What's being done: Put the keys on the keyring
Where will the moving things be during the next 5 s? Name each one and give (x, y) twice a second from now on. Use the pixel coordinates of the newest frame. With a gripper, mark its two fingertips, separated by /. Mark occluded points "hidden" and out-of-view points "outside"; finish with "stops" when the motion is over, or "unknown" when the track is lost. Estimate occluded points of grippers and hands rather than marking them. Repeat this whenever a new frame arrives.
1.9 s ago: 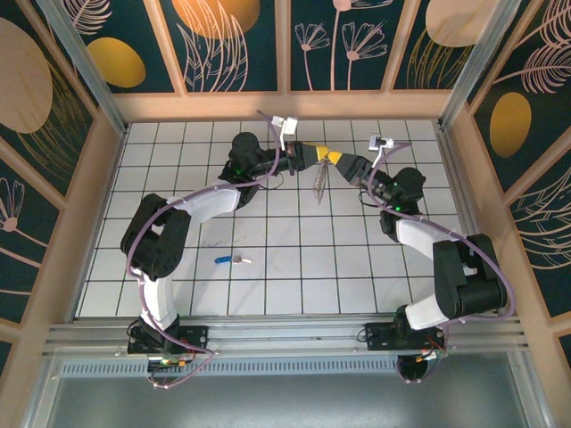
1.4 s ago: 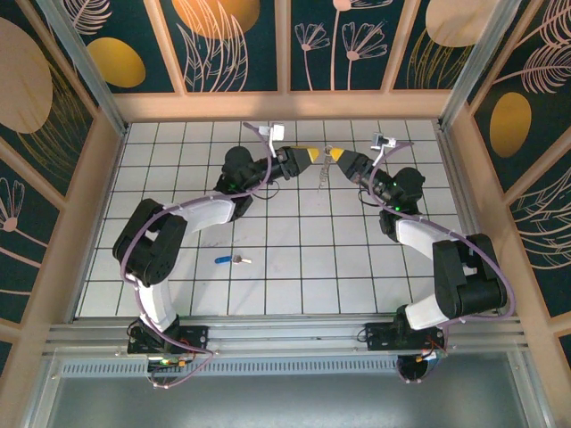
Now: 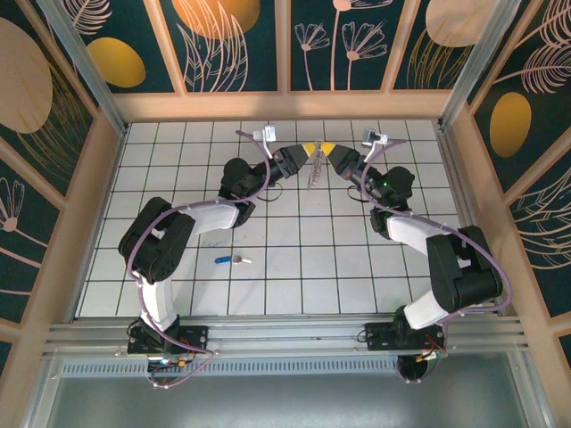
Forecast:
metal key organizer plate: (315, 169) (310, 170) (315, 170) (330, 170) (329, 178) stops
small silver keyring: (319, 145) (318, 146) (318, 146) (333, 145) (336, 153) stops
robot's left gripper: (313, 146)/(314, 146) (314, 145)/(315, 145) (315, 145)/(315, 145) (330, 143)/(330, 143) (334, 151)/(334, 151) stops
robot's right gripper: (324, 144)/(324, 144) (322, 145)/(322, 145) (323, 144)/(323, 145) (343, 141)/(345, 143) (341, 149)/(343, 150) (343, 157)/(345, 158) (343, 155)/(344, 156) stops

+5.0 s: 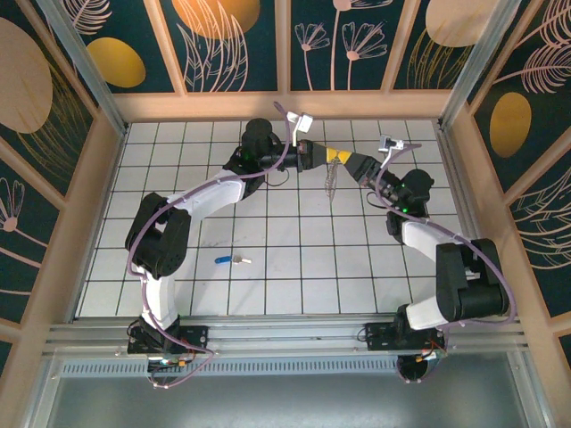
metal key organizer plate: (331, 182) (331, 179) (329, 177) (323, 173) (324, 171) (322, 172) (320, 172) (323, 172) (333, 169) (333, 177) (340, 178)
small silver keyring: (336, 156) (336, 155) (336, 153) (330, 148) (327, 146) (325, 146) (324, 146) (330, 146) (341, 143) (342, 153) (343, 155)
robot's left gripper: (336, 153)/(336, 153) (335, 152)/(335, 152) (320, 151)/(324, 152) (319, 145)/(321, 145) (320, 146)/(322, 145) (320, 147)/(322, 146) (321, 145)/(321, 145) (326, 145)/(326, 145) (340, 140)/(340, 140) (339, 153)/(339, 153) (339, 153)/(339, 153)
robot's right gripper: (341, 153)/(341, 153) (339, 153)/(339, 153) (340, 151)/(340, 151) (335, 146)/(335, 146) (332, 144)/(332, 144) (328, 144)/(328, 144) (328, 145)/(328, 145) (347, 139)/(347, 141) (353, 146)/(353, 147) (353, 150)/(354, 152) (348, 152)/(349, 154)

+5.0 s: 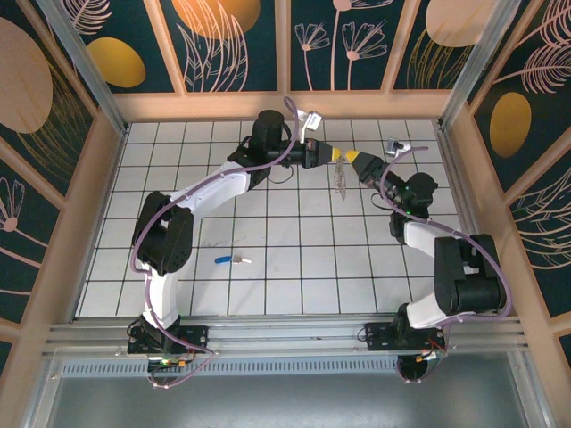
metal key organizer plate: (340, 178) (342, 180) (337, 178) (336, 177) (330, 173) (330, 171) (331, 172) (330, 170) (331, 170) (330, 174) (331, 178)
small silver keyring: (343, 155) (342, 155) (342, 154) (340, 151) (338, 148) (336, 146) (333, 145) (333, 145) (333, 145) (334, 148) (337, 151)
robot's left gripper: (339, 153)/(339, 153) (340, 152)/(340, 152) (339, 151)/(339, 151) (324, 150)/(328, 150) (324, 142)/(326, 141) (325, 143)/(327, 142) (330, 148)/(331, 148) (330, 148)/(331, 148) (331, 148)/(331, 148) (330, 147)/(330, 147) (333, 154)/(333, 154)
robot's right gripper: (349, 152)/(349, 154) (345, 154)/(345, 155) (344, 154)/(344, 154) (346, 152)/(346, 152) (341, 147)/(341, 148) (340, 145)/(340, 145) (338, 145)/(338, 145) (337, 145)/(336, 145) (336, 145)/(336, 145) (336, 146)/(336, 146) (355, 143)/(354, 145)

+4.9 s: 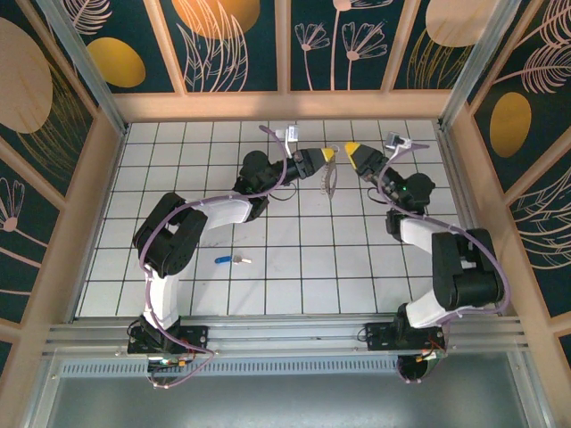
metal key organizer plate: (328, 177) (342, 178) (339, 182) (335, 182) (339, 179) (339, 174) (335, 169) stops
small silver keyring: (335, 151) (344, 154) (344, 158) (344, 157) (344, 154) (343, 149) (340, 143) stops
robot's left gripper: (332, 151)/(332, 151) (341, 155)/(341, 155) (341, 158)/(341, 158) (341, 158)/(341, 158) (332, 150)/(335, 150) (329, 143)/(331, 143) stops

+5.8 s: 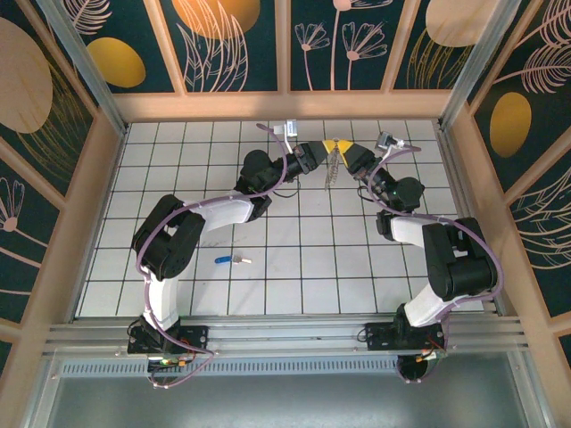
metal key organizer plate: (332, 169) (340, 173) (340, 178) (338, 183) (341, 190) (343, 185) (344, 177) (345, 169) (344, 171) stops
small silver keyring: (336, 144) (341, 149) (344, 156) (344, 160) (343, 163) (346, 158) (350, 151) (354, 144) (351, 144) (348, 144) (346, 144)
robot's left gripper: (333, 143)/(333, 143) (338, 150)/(338, 150) (340, 155)/(340, 155) (341, 161)/(341, 161) (341, 162)/(341, 162) (339, 159)/(341, 161) (320, 139)/(324, 141) (331, 146)/(335, 146) (339, 140)/(342, 141) (342, 138)/(344, 139) (343, 140)/(345, 140)
robot's right gripper: (341, 142)/(340, 142) (364, 141)/(364, 143) (367, 155)/(369, 156) (354, 162)/(356, 162) (346, 164)/(346, 164) (346, 162)/(346, 162) (353, 152)/(353, 152) (357, 144)/(357, 144) (354, 144)/(354, 144) stops

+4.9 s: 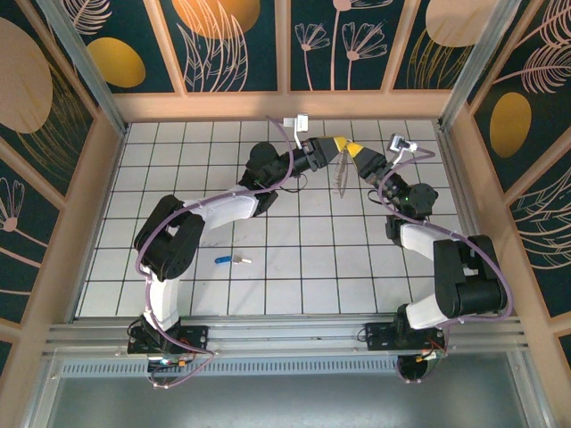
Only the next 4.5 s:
metal key organizer plate: (342, 174) (339, 173) (340, 172) (350, 160) (342, 175) (341, 181) (338, 181) (333, 175) (335, 172) (338, 169)
small silver keyring: (346, 144) (345, 144) (348, 142) (350, 134) (343, 149) (341, 155) (340, 155) (343, 152) (344, 148) (344, 144)
robot's left gripper: (343, 140)/(345, 140) (345, 140)/(346, 140) (347, 145)/(347, 145) (350, 123)/(350, 123) (342, 146)/(342, 146) (342, 152)/(342, 152) (342, 151)/(342, 151) (334, 148)/(338, 150) (321, 132)/(325, 133) (335, 142)/(339, 143)
robot's right gripper: (351, 144)/(351, 144) (349, 144)/(349, 144) (361, 140)/(360, 142) (371, 143)/(372, 144) (356, 152)/(357, 152) (345, 155)/(346, 155) (343, 155)/(343, 155) (345, 152)/(345, 152) (352, 143)/(352, 143) (349, 141)/(349, 141)

